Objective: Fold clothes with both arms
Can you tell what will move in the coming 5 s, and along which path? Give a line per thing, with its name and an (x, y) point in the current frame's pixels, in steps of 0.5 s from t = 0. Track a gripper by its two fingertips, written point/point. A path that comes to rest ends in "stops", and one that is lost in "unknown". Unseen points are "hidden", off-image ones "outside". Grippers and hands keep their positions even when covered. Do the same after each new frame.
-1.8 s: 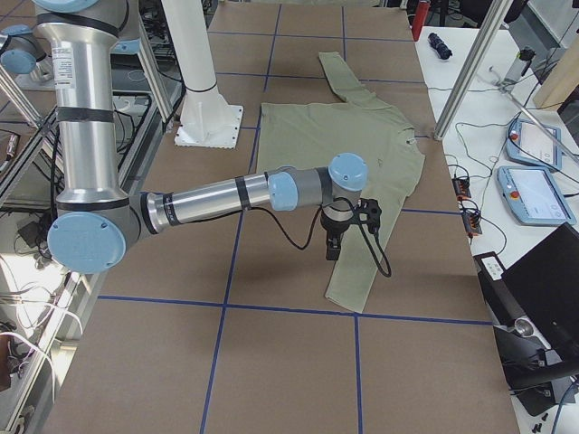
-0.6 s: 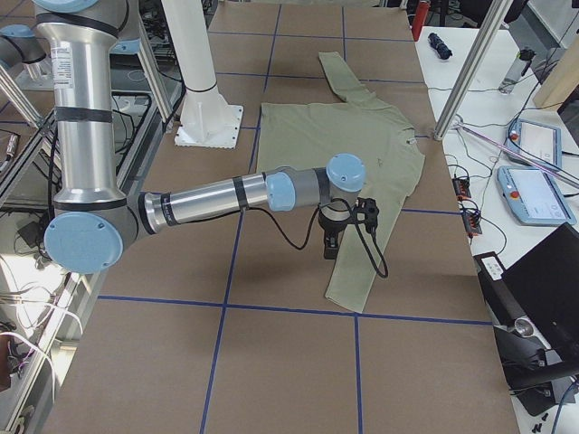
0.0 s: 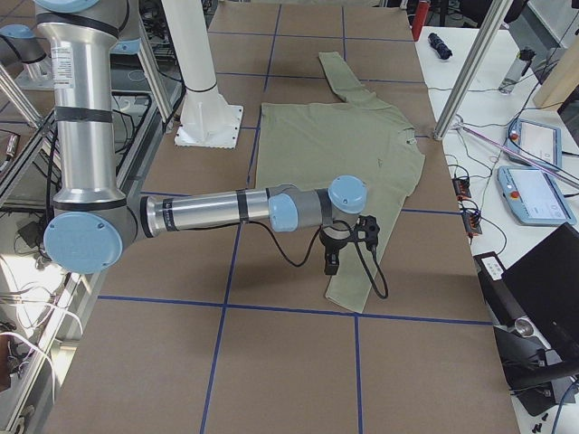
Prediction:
robot's right gripper: (328, 243)/(329, 271) (345, 264)/(346, 292) (355, 279)/(357, 305) (359, 289)/(359, 312) (364, 296)/(361, 317) (363, 298)/(360, 319) (362, 298)/(359, 317) (360, 301)/(357, 314) (359, 306)/(359, 307) (362, 299)/(362, 299) (364, 244)/(363, 244)

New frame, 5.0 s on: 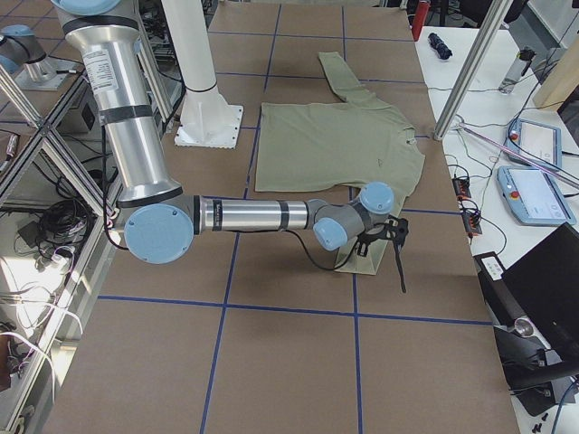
robot's left gripper: outside outside outside outside (338, 5)/(332, 11) (338, 27)/(334, 33) (334, 46)/(333, 51) (334, 50)/(333, 55) (336, 52)/(334, 56) stops
robot's right gripper: (364, 247)/(364, 248) (364, 162)/(364, 163) (363, 102)/(362, 102) (356, 89)/(355, 90) (351, 75)/(347, 87) (351, 73)/(343, 90) (346, 81)/(338, 99) stops

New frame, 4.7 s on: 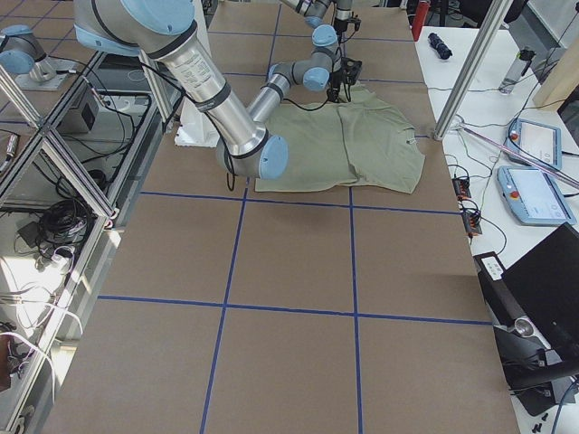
robot's left gripper: (336, 54)/(335, 56) (341, 56)/(341, 56) (352, 71)/(352, 71) (363, 103)/(364, 103) (370, 135)/(370, 135) (367, 137)/(370, 138) (346, 120)/(349, 120) (327, 98)/(329, 98) (323, 94)/(325, 95) stops
robot's right gripper: (345, 85)/(337, 103) (348, 87)/(340, 105) (359, 111)/(351, 131) (357, 137)/(350, 160) (349, 154)/(343, 177) (345, 156)/(339, 179) (326, 148)/(320, 168) (298, 152)/(290, 170) (281, 167)/(271, 183) (272, 175)/(261, 190) (266, 180)/(256, 194)

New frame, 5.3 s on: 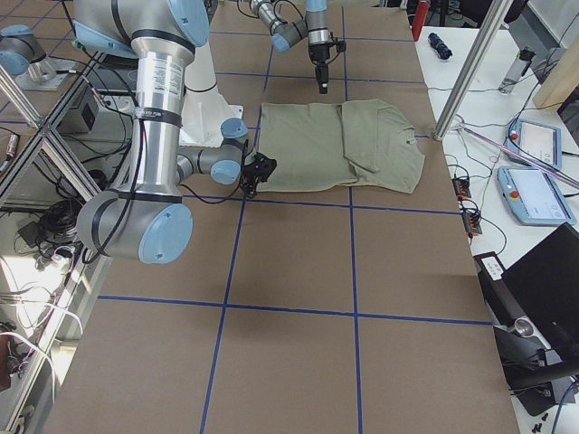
olive green long-sleeved shirt: (337, 147) (337, 147) (337, 147) (337, 147) (337, 147) (337, 147) (337, 146) (336, 145) (335, 144) (323, 139) (330, 140)
robot's left gripper: (323, 94)/(325, 95) (323, 94)/(325, 95) (321, 93)/(324, 94) (298, 93)/(301, 95) (270, 99)/(274, 104) (264, 100)/(268, 106) (262, 103)/(265, 107) (264, 104)/(264, 104) (259, 92)/(259, 92) (254, 82)/(254, 82) (259, 73)/(259, 73)
robot's right gripper: (265, 182)/(255, 195) (259, 190)/(257, 192) (257, 185)/(257, 186) (255, 180)/(255, 180) (255, 181)/(254, 181) (254, 181)/(254, 181) (254, 181)/(254, 181) (254, 180)/(254, 181) (250, 173)/(250, 173) (233, 161)/(233, 161) (234, 151)/(234, 151)

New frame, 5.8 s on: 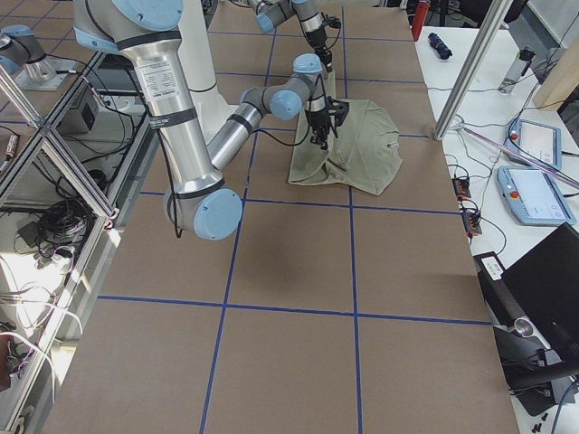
olive green long-sleeved shirt: (346, 144) (350, 145) (354, 145) (355, 146) (355, 146) (355, 146) (355, 146) (355, 146) (355, 146) (334, 149) (304, 155)
robot's left gripper: (328, 72)/(328, 72) (356, 86)/(356, 86) (371, 94)/(371, 94) (375, 93)/(375, 93) (375, 93)/(376, 93) (375, 89)/(378, 92) (374, 89)/(378, 91) (374, 89)/(378, 91) (374, 89)/(377, 91) (374, 87)/(377, 89) (360, 84)/(363, 85)
robot's right gripper: (321, 149)/(321, 149) (366, 163)/(365, 163) (382, 177)/(382, 178) (387, 182)/(387, 183) (387, 177)/(386, 180) (356, 163)/(352, 174) (328, 167)/(318, 178) (322, 175)/(312, 185) (317, 181)/(316, 182) (295, 172)/(295, 172) (239, 155)/(239, 156)

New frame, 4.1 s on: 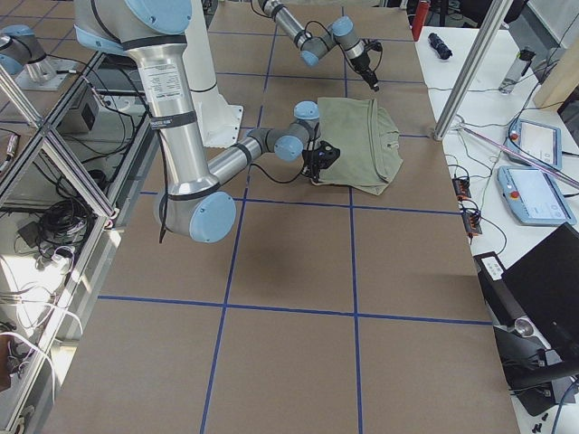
olive green long-sleeved shirt: (355, 146) (325, 151) (295, 156) (280, 159) (280, 159) (280, 159) (280, 159) (280, 159) (296, 153) (316, 146) (335, 139)
robot's left gripper: (374, 89)/(377, 91) (372, 87)/(375, 88) (356, 84)/(359, 84) (336, 85)/(340, 85) (311, 97)/(317, 100) (298, 106)/(303, 110) (295, 109)/(300, 113) (298, 111)/(301, 113) (311, 107)/(311, 107) (351, 101)/(351, 101) (387, 104)/(387, 104)
robot's right gripper: (316, 180)/(315, 181) (280, 167)/(280, 167) (222, 151)/(221, 151) (212, 143)/(204, 152) (262, 135)/(247, 149) (281, 137)/(266, 152) (283, 140)/(267, 155) (283, 141)/(267, 156) (283, 140)/(268, 155) (284, 139)/(269, 154) (286, 132)/(271, 147)

